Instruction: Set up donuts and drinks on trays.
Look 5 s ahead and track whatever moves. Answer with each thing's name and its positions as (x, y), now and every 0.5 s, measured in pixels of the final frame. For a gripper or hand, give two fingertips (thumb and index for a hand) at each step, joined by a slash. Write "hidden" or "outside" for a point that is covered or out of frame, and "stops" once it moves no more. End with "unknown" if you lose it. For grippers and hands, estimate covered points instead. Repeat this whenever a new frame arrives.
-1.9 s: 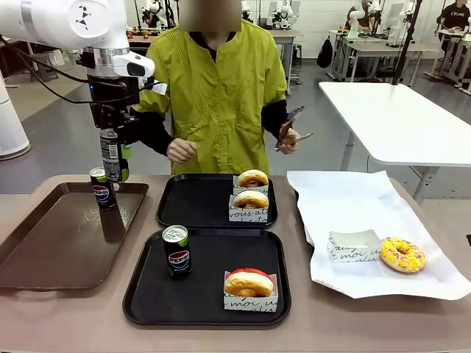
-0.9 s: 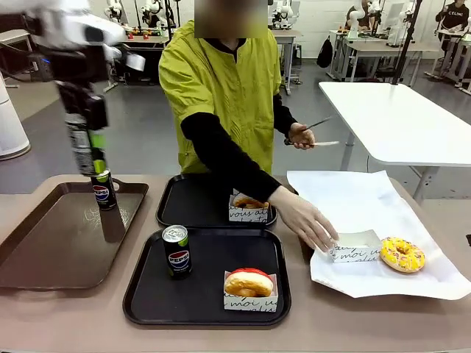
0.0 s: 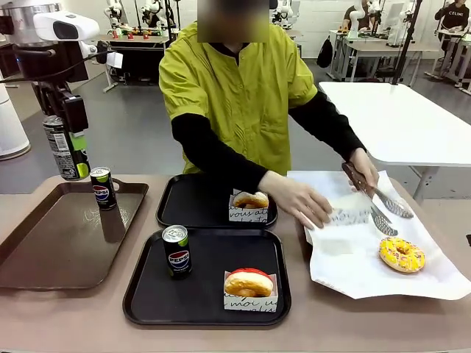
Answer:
black Pepsi can: (67, 148) (67, 148) (67, 148) (67, 148) (67, 148) (89, 148) (126, 153) (142, 156) (107, 158) (61, 160) (42, 159)
yellow sprinkled donut: (402, 254) (405, 259) (407, 259) (406, 252) (334, 145) (263, 109) (213, 120) (210, 142) (227, 183) (246, 229) (254, 247)
white printed paper box: (347, 211) (321, 193) (303, 194) (294, 196) (230, 156) (198, 147) (199, 146) (212, 153) (229, 190) (247, 235) (254, 252)
metal tongs: (376, 198) (386, 214) (387, 218) (384, 215) (326, 151) (276, 127) (245, 124) (254, 123) (273, 118) (293, 112) (287, 109)
hand on the left: (323, 206)/(332, 211) (297, 188)/(306, 193) (281, 188)/(290, 194) (272, 189)/(281, 195) (210, 143)/(216, 154) (187, 136)/(186, 149) (186, 135)/(186, 146) (195, 142)/(197, 152) (209, 175)/(208, 190) (224, 214)/(219, 235) (189, 182)/(183, 194)
hand on the right: (369, 185)/(372, 193) (379, 204)/(385, 203) (379, 209)/(385, 206) (374, 207)/(381, 204) (322, 145)/(324, 155) (277, 128)/(275, 136) (251, 122)/(249, 131) (262, 121)/(259, 133) (277, 119)/(272, 130) (290, 115)/(283, 126) (285, 119)/(275, 127)
robot's left gripper: (79, 149)/(67, 140) (79, 149)/(67, 140) (79, 149)/(67, 140) (79, 149)/(67, 140) (79, 149)/(67, 140) (93, 151)/(81, 142) (140, 155)/(128, 146) (154, 158)/(143, 150) (105, 155)/(99, 147) (38, 160)/(37, 150) (53, 160)/(51, 150)

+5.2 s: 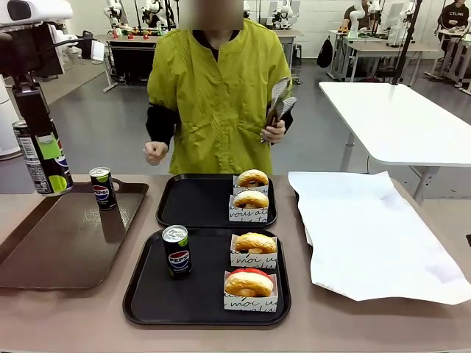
black Pepsi can: (43, 157) (110, 149) (156, 158) (164, 161) (171, 163) (184, 170) (192, 182) (194, 184) stops
metal tongs: (278, 109) (262, 105) (262, 101) (272, 107) (280, 111) stops
hand on the right: (278, 122)/(266, 129) (263, 118)/(251, 124) (263, 115)/(251, 121) (273, 120)/(260, 125) (280, 123)/(268, 128) stops
robot's left gripper: (53, 159)/(51, 149) (124, 150)/(115, 142) (165, 161)/(155, 152) (176, 165)/(166, 156) (177, 165)/(166, 157) (194, 172)/(180, 164) (202, 184)/(189, 178) (203, 186)/(190, 180) (204, 187)/(188, 179) (207, 180)/(185, 170) (197, 164)/(169, 155)

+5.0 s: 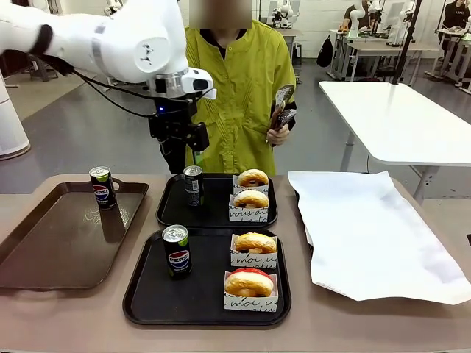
robot's left gripper: (197, 164)/(169, 155) (165, 172)/(135, 162) (166, 174)/(137, 163) (162, 169)/(131, 160) (68, 159)/(33, 159) (42, 164)/(6, 165) (46, 161)/(12, 166) (6, 133)/outside outside outside outside

